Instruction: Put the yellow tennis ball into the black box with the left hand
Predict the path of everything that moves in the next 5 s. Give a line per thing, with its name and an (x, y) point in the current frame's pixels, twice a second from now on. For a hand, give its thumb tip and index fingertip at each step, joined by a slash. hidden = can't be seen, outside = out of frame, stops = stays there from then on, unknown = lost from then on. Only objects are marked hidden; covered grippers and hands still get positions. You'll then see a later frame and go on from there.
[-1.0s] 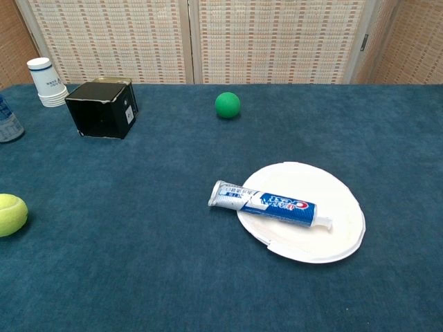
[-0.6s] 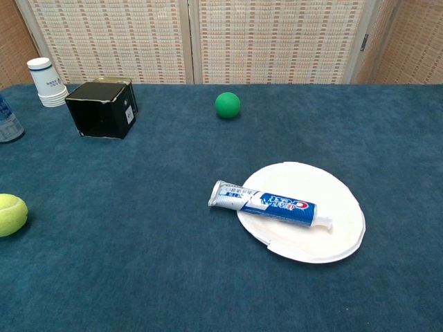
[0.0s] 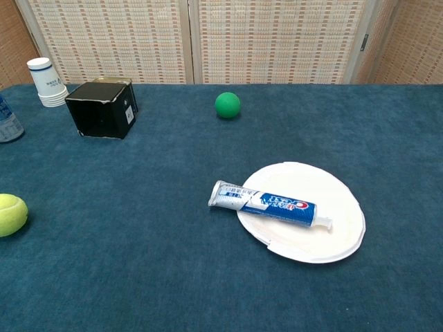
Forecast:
yellow tennis ball: (6, 215) (6, 215) (6, 215) (6, 215) (6, 215) (6, 215) (19, 202) (42, 176) (59, 162) (78, 146) (94, 130)
left robot hand: outside outside outside outside outside outside (19, 238)/(7, 238) (45, 209)/(29, 213) (63, 188)/(46, 192) (77, 169)/(59, 172) (87, 155)/(76, 148)

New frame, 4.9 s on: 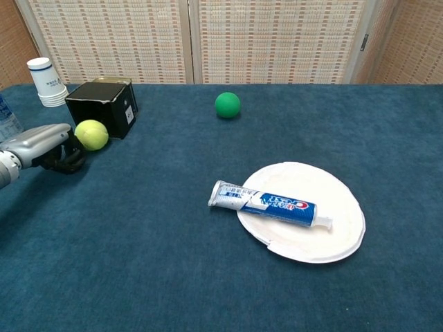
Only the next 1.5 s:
yellow tennis ball: (91, 135) (100, 118) stops
left robot hand: (84, 159)/(66, 161) (97, 144)/(103, 113) (96, 149)/(103, 116) (91, 151)/(98, 117)

